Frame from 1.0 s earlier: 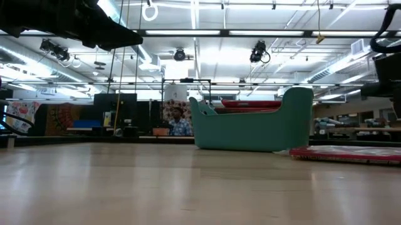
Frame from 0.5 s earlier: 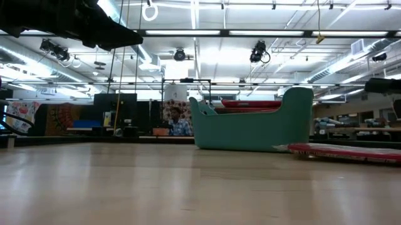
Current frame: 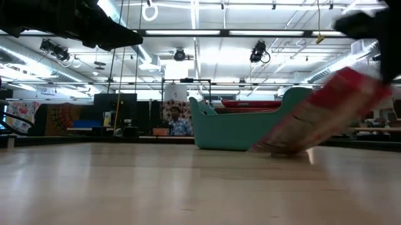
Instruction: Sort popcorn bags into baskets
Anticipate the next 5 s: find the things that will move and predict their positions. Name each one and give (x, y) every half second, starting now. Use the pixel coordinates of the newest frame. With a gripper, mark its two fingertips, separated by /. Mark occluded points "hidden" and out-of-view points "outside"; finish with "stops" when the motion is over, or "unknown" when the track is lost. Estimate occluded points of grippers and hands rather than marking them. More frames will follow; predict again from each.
red popcorn bag: (323, 113) (262, 72) (235, 62) (231, 74) (235, 84) (246, 92) (254, 99) stops
robot's left gripper: (143, 39)/(142, 36) (143, 39)/(142, 36) (143, 39)/(142, 36) (142, 44)/(140, 42) (142, 45)/(140, 43) (142, 42)/(141, 40) (142, 39)/(140, 37) (123, 25)/(121, 21) (111, 40)/(110, 36) (105, 38)/(104, 34) (105, 39)/(103, 33)
robot's right gripper: (382, 89)/(381, 89) (265, 8)/(265, 8) (223, 25)/(223, 25) (230, 51)/(230, 51) (272, 67)/(272, 67) (307, 85)/(305, 84) (298, 62)/(298, 63) (291, 57)/(292, 60) (299, 63)/(298, 67) (305, 65)/(304, 70) (305, 65)/(304, 70)

